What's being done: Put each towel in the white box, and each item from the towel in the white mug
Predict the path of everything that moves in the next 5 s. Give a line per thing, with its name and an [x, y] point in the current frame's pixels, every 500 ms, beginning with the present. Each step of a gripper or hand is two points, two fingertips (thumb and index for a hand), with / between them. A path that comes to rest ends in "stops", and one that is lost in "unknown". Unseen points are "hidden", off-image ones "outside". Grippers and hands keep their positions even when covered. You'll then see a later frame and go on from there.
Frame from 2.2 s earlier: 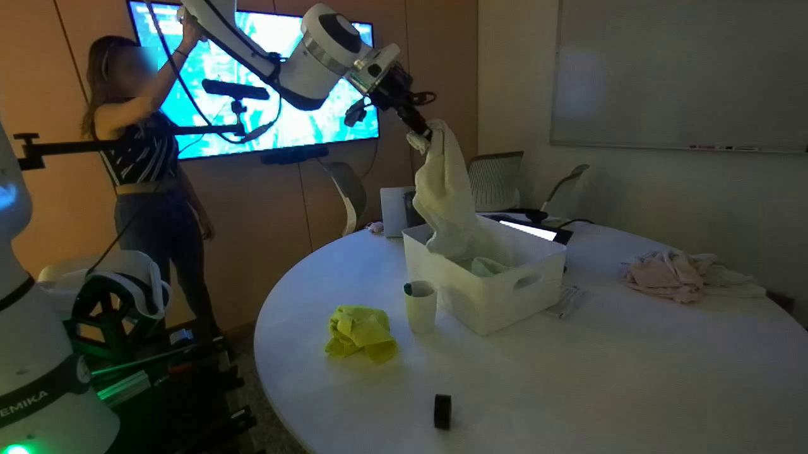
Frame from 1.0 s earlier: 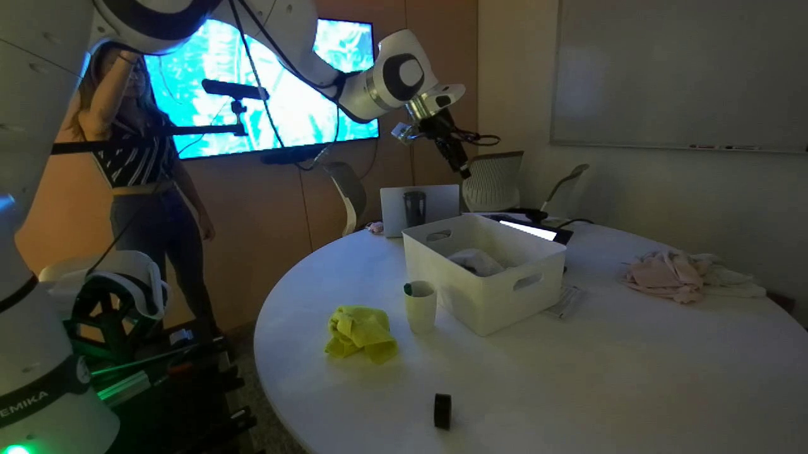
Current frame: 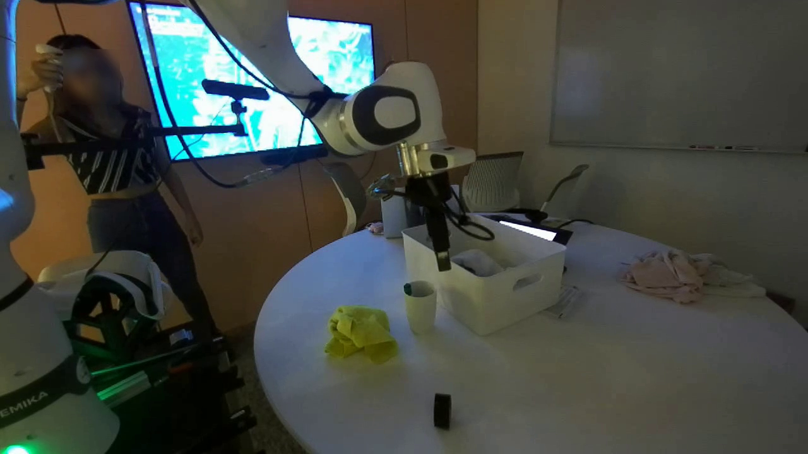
hand on the left: [44, 55]/[59, 58] [23, 77]/[35, 81] [32, 99]/[46, 103] [41, 113]/[56, 117] [48, 116]/[62, 118] [52, 116]/[66, 117] [54, 118]/[66, 120] [56, 122]/[67, 124] outside outside outside
hand on the right: [192, 238]/[197, 245] [170, 244]/[175, 251] [147, 245]/[153, 251] [121, 245]/[128, 251] [106, 245]/[112, 251] [103, 245]/[109, 251] stops
gripper: [447, 268]/[442, 254] [412, 337]/[409, 318] [377, 382]/[373, 360] [374, 408]/[365, 391] [395, 410]/[375, 399] [405, 393]/[378, 388] [418, 381]/[389, 381] [428, 381]/[397, 384] [441, 382]/[408, 388] [454, 389]/[421, 396] [470, 397]/[436, 403]

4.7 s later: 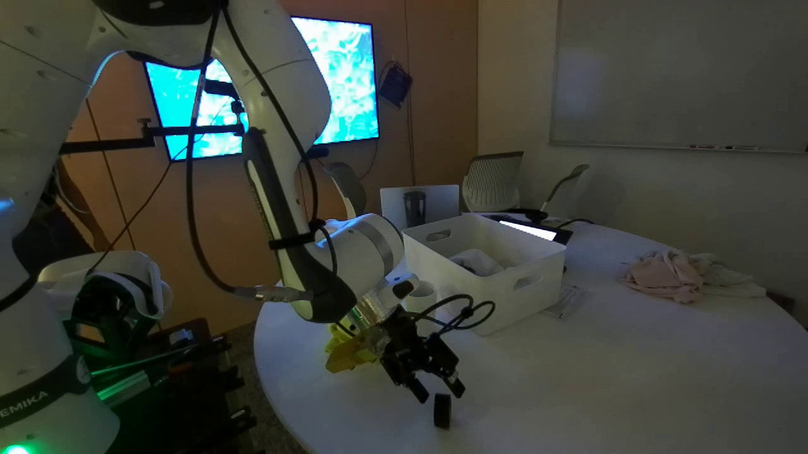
black tape roll: [442, 411] [445, 412] [453, 415] [464, 419] [479, 423] [477, 416] [466, 396] [443, 361] [423, 327] [404, 295] [401, 289]
hand on the right: [98, 245]/[105, 251] [98, 245]/[105, 251] [98, 245]/[105, 251] [98, 245]/[105, 251] [99, 245]/[106, 251] [102, 245]/[109, 251] [109, 245]/[116, 251] [119, 245]/[126, 251] [123, 245]/[129, 251] stops
gripper: [459, 392]/[425, 398] [478, 399]/[443, 404] [495, 411]/[459, 416] [499, 428]/[476, 431] [495, 428]/[490, 428] [495, 422]/[490, 422] [480, 399]/[476, 399] [454, 364]/[451, 364] [427, 328]/[424, 329] [414, 293]/[412, 295] [413, 284]/[411, 285]

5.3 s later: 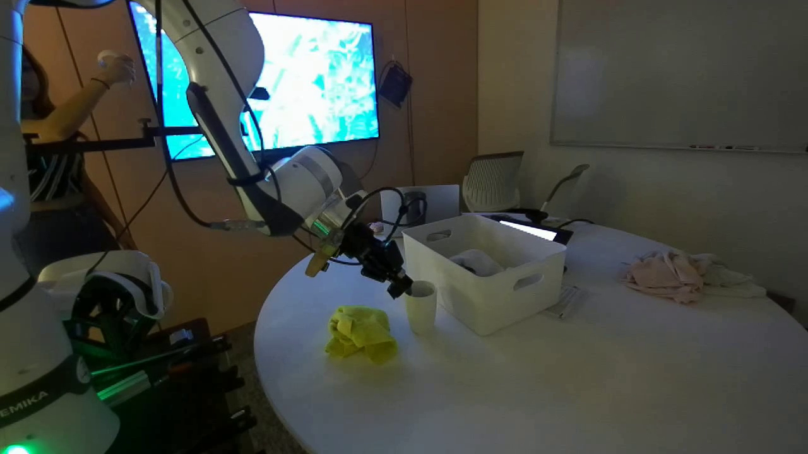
black tape roll: [399, 286] [393, 288] [392, 286] [391, 282] [390, 279] [384, 292] [373, 273] [379, 222] [390, 205] [402, 223] [411, 244]
hand on the left: [115, 58]/[131, 62] [128, 53]/[144, 56] [140, 47]/[155, 50] [145, 46]/[159, 49] [154, 48]/[167, 50] [169, 51]/[182, 54] [175, 42]/[189, 45] [178, 46]/[193, 50] [175, 58]/[190, 62] [167, 73]/[182, 76] [158, 83]/[174, 87]
gripper: [410, 284]/[408, 286] [403, 286]/[401, 288] [402, 285]/[400, 287] [401, 281]/[399, 282] [401, 279]/[398, 280] [394, 310]/[391, 311] [381, 284]/[378, 284] [384, 208]/[381, 210] [402, 201]/[400, 203] [412, 227]/[409, 228] [422, 247]/[419, 247]

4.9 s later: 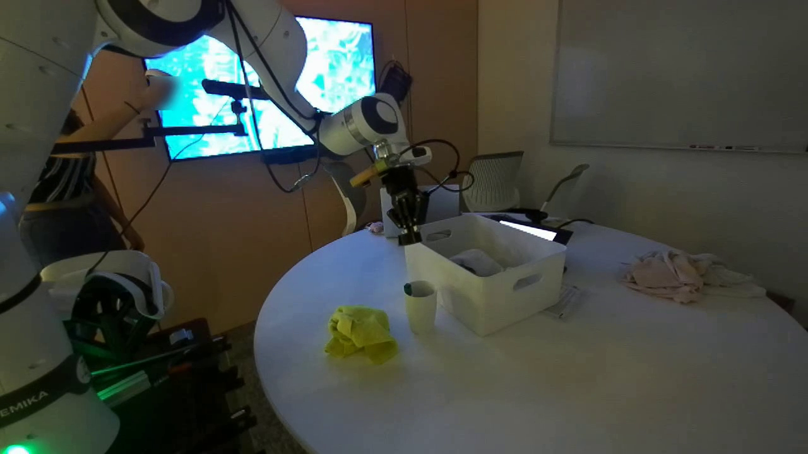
black tape roll: [409, 238] [415, 258] [417, 271] [418, 283] [420, 290] stops
hand on the left: [158, 79]/[174, 83] [158, 94]/[173, 99] [159, 98]/[174, 103] [160, 101]/[175, 106] [143, 95]/[158, 100] [110, 81]/[126, 86] [77, 67]/[93, 72] outside outside outside [102, 92]/[119, 92]
gripper: [419, 242]/[417, 242] [425, 263]/[422, 263] [431, 280]/[428, 281] [432, 289]/[429, 289] [435, 291]/[425, 292] [442, 275]/[416, 278] [427, 271]/[396, 274] [390, 315]/[354, 310] [365, 357]/[319, 354] [359, 361]/[311, 364] [339, 336]/[297, 341]

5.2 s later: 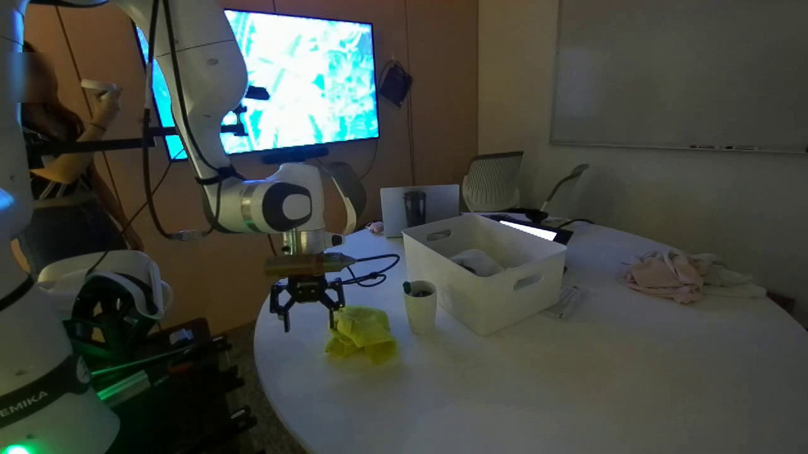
yellow towel: [361, 333] [361, 333] [361, 333] [361, 333] [361, 334] [361, 336] [360, 328] [358, 315] [368, 275] [379, 246] [385, 303]
hand on the left: [102, 92]/[119, 92] [107, 95]/[122, 94] [111, 105]/[127, 103] [115, 113]/[131, 112] [114, 114]/[129, 114] [109, 107]/[124, 107] [102, 86]/[117, 86] [94, 57]/[109, 59] [91, 36]/[106, 38] stops
gripper: [331, 326]/[291, 330] [336, 308]/[297, 313] [348, 302]/[310, 307] [360, 308]/[323, 313] [370, 320]/[333, 324] [367, 327]/[347, 329] [361, 324]/[356, 324] [359, 304]/[354, 305] [367, 257]/[362, 258] [377, 226]/[372, 228] [373, 231]/[360, 234]

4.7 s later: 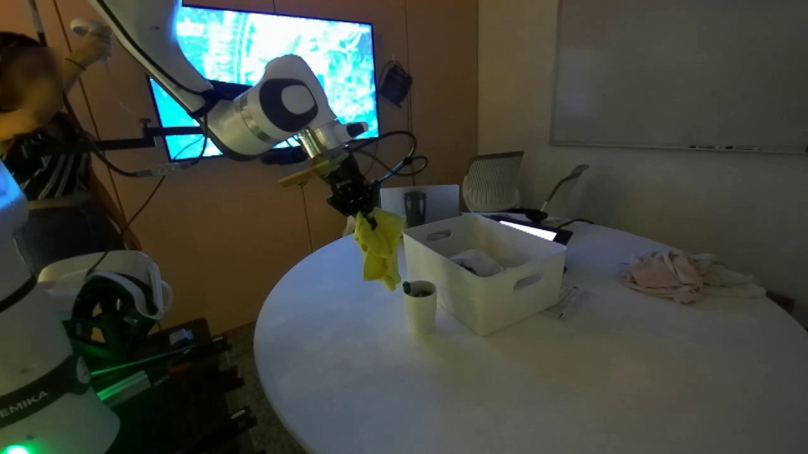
yellow towel: [380, 245] [387, 332] [388, 338] stops
hand on the left: [92, 32]/[107, 33] [91, 32]/[106, 33] [100, 70]/[116, 70] [105, 100]/[121, 100] [103, 108]/[120, 108] [106, 113]/[123, 113] [111, 116]/[127, 116] [113, 118]/[129, 118] [109, 111]/[125, 112] [105, 105]/[121, 106] [102, 101]/[119, 102]
gripper: [375, 227]/[370, 228] [374, 230]/[355, 234] [377, 237]/[347, 242] [373, 290]/[342, 290] [381, 316]/[349, 314] [377, 326]/[344, 324] [370, 328]/[339, 324] [381, 325]/[354, 319] [385, 324]/[361, 319] [380, 327]/[369, 324] [375, 324]/[372, 324]

